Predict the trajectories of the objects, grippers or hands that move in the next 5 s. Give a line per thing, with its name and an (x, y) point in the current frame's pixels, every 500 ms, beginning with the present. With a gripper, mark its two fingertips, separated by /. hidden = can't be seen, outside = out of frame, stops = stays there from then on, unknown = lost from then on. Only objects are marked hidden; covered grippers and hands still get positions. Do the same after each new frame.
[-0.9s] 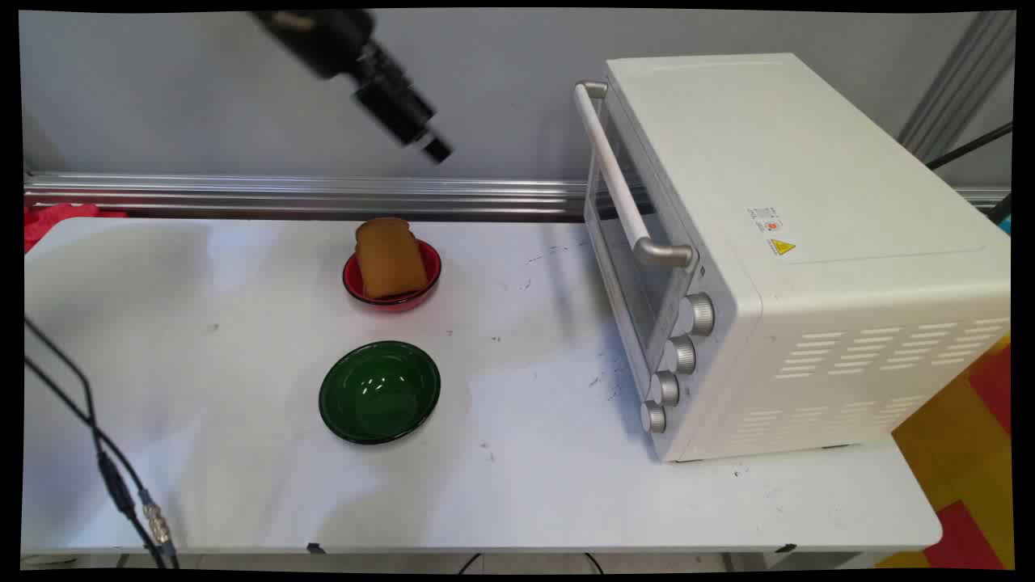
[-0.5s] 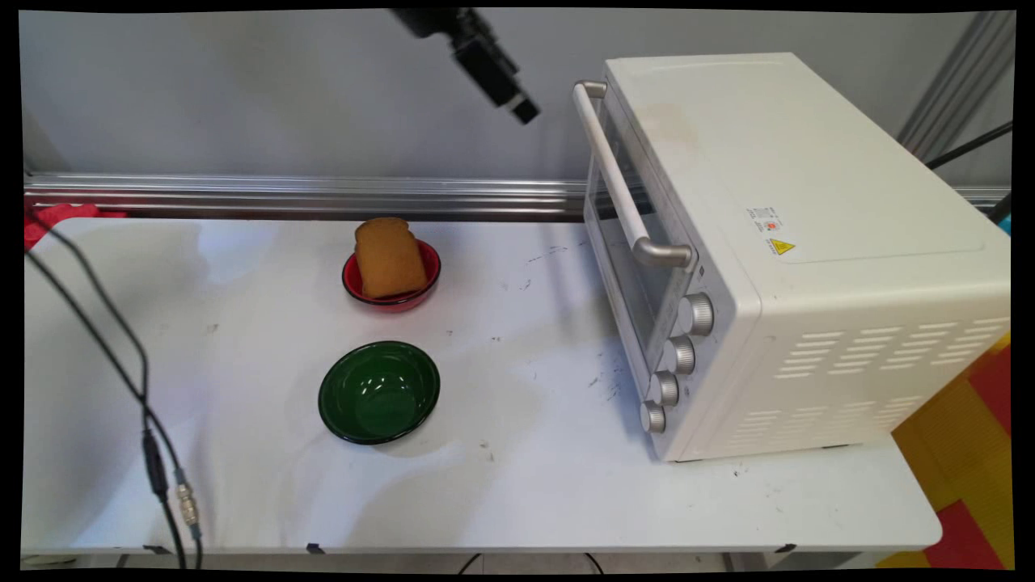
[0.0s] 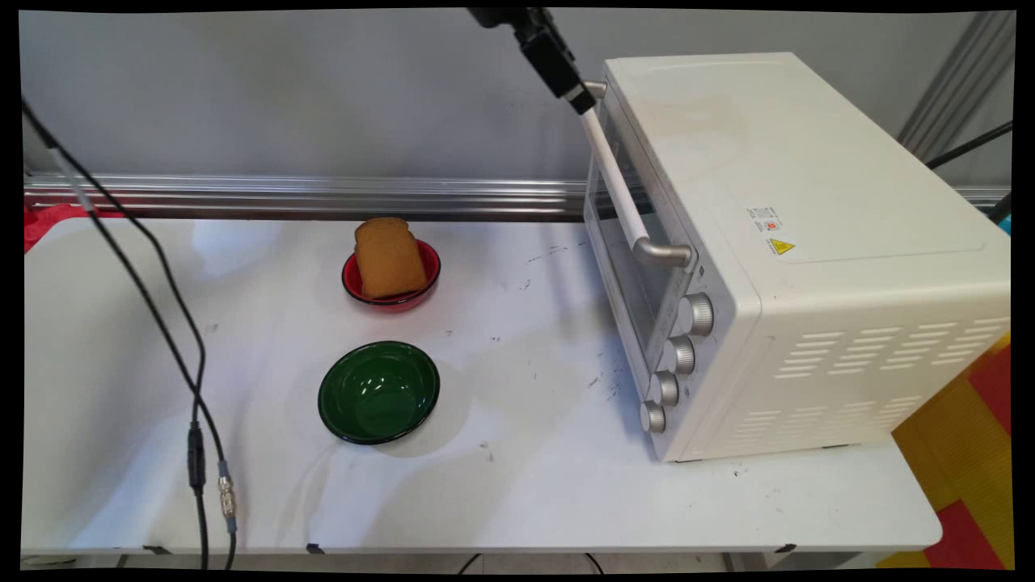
oven door with glass window and handle: (631, 223) (631, 223) (631, 223) (631, 223) (631, 223) (629, 224) (616, 229) (596, 237) (579, 244) (567, 251) (555, 262)
black robot gripper: (585, 110)/(590, 103) (610, 121)/(614, 114) (614, 122)/(619, 116) (618, 138)/(624, 131) (627, 153)/(632, 146) (624, 166)/(629, 159) (603, 181)/(608, 175) (566, 196)/(571, 189) (533, 206)/(538, 199) (518, 221)/(522, 214) (496, 236)/(500, 229)

